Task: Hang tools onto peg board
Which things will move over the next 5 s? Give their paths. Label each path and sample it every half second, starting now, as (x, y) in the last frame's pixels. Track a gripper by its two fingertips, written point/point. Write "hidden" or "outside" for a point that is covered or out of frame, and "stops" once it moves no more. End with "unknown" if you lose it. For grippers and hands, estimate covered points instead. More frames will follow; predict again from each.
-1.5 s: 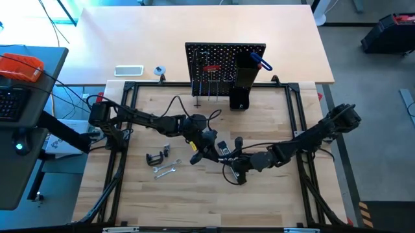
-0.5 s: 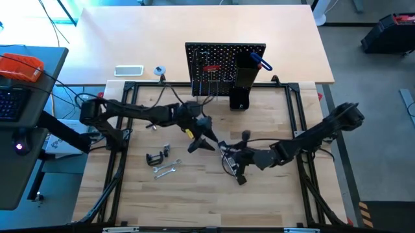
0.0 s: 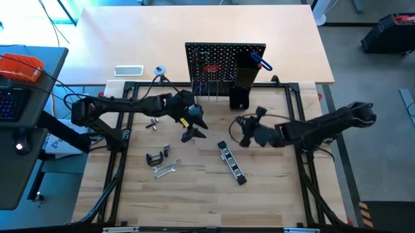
robot's right gripper: (237, 120)/(238, 118) (240, 106)/(241, 104) (242, 102)/(243, 100) (241, 103)/(242, 101) (241, 103)/(242, 101) (241, 102)/(243, 100) (239, 106)/(240, 104) (236, 107)/(240, 101) (234, 133)/(235, 126) (230, 164)/(228, 156) (228, 163)/(226, 156)

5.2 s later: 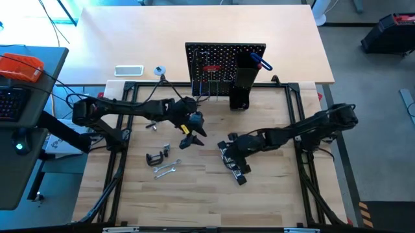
robot's left gripper: (206, 136)/(203, 145) (207, 152)/(205, 160) (214, 153)/(214, 162) (216, 154)/(218, 163) (218, 154)/(221, 162) (221, 155)/(225, 163) (223, 155)/(224, 159) (221, 155)/(222, 159) (223, 156)/(223, 160) (229, 160)/(227, 164) (231, 159)/(229, 163)
robot's right gripper: (226, 163)/(223, 156) (226, 163)/(223, 157) (232, 158)/(230, 151) (237, 160)/(236, 153) (239, 161)/(237, 154) (237, 161)/(236, 154) (237, 161)/(236, 154) (239, 160)/(237, 153) (234, 160)/(233, 153) (232, 162)/(232, 156) (227, 162)/(227, 155)

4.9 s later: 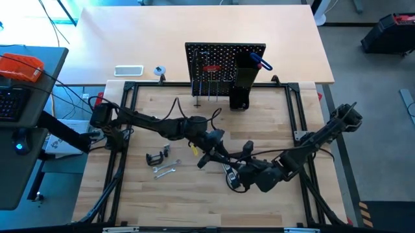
robot's left gripper: (230, 159)/(229, 163) (230, 160)/(228, 163) (230, 161)/(228, 164) (231, 154)/(227, 163) (217, 135)/(215, 145) (200, 130)/(199, 141) (195, 137)/(194, 148) (193, 145)/(191, 156) stops
robot's right gripper: (228, 163)/(228, 156) (226, 160)/(226, 155) (226, 159)/(225, 156) (226, 156)/(226, 153) (237, 144)/(237, 142) (244, 128)/(245, 126) (240, 115)/(241, 113) (238, 100)/(240, 99) stops

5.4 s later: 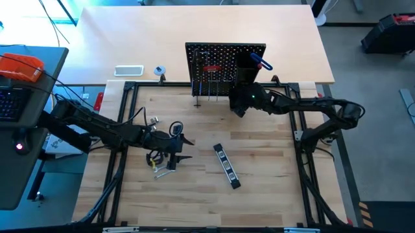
black and silver spirit level: (227, 166) (227, 166) (227, 166) (226, 166) (226, 166) (226, 166) (230, 164) (234, 162) (235, 161) (236, 160) (238, 158)
robot's left gripper: (194, 145)/(192, 156) (194, 147)/(193, 158) (202, 154)/(200, 165) (202, 158)/(201, 168) stops
robot's right gripper: (235, 100)/(239, 95) (229, 124)/(231, 118) (225, 160)/(227, 153) (220, 163)/(222, 156) (221, 161)/(226, 152) (220, 162)/(225, 154) (226, 161)/(229, 151) (229, 154)/(234, 146) (231, 158)/(237, 151) (230, 156)/(237, 149) (234, 154)/(236, 152)

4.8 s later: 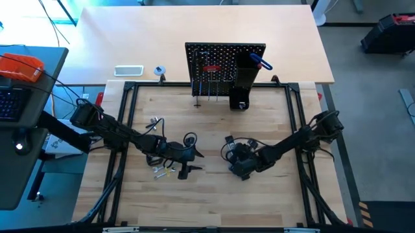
black and silver spirit level: (237, 159) (240, 158) (240, 158) (240, 158) (239, 158) (237, 159) (236, 152) (246, 125) (250, 88) (246, 72) (241, 61)
robot's left gripper: (204, 157)/(202, 168) (204, 157)/(203, 168) (204, 156)/(203, 167) (205, 156)/(203, 167) (205, 157)/(203, 167) (205, 156)/(204, 167) (208, 153)/(207, 164) (209, 151)/(208, 162) (209, 150)/(209, 161) stops
robot's right gripper: (232, 155)/(236, 150) (235, 154)/(235, 153) (235, 156)/(241, 149) (234, 156)/(242, 150) (234, 157)/(242, 151) (233, 158)/(238, 154) (230, 152)/(235, 147) (237, 120)/(243, 115) (242, 81)/(250, 75) (245, 58)/(254, 52) (227, 45)/(236, 40)

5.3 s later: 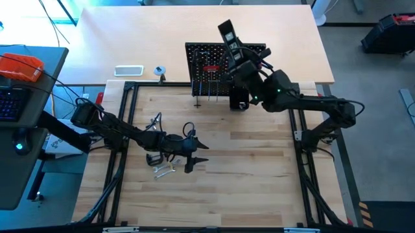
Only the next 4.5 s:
black and silver spirit level: (237, 55) (237, 53) (239, 51) (241, 50) (241, 57) (242, 65) (237, 83) (222, 99) (210, 107) (208, 108)
robot's left gripper: (209, 149)/(208, 159) (209, 149)/(208, 159) (209, 149)/(208, 160) (209, 149)/(208, 160) (211, 138)/(211, 149) (195, 110)/(198, 122) (191, 106)/(195, 119) (186, 99)/(191, 111) (187, 97)/(192, 108) (193, 96)/(198, 106)
robot's right gripper: (226, 45)/(235, 40) (229, 44)/(238, 39) (233, 44)/(242, 39) (234, 44)/(244, 39) (232, 45)/(241, 41) (225, 56)/(234, 50) (220, 76)/(230, 69) (207, 97)/(213, 89) (199, 104)/(204, 97) (196, 108)/(201, 100)

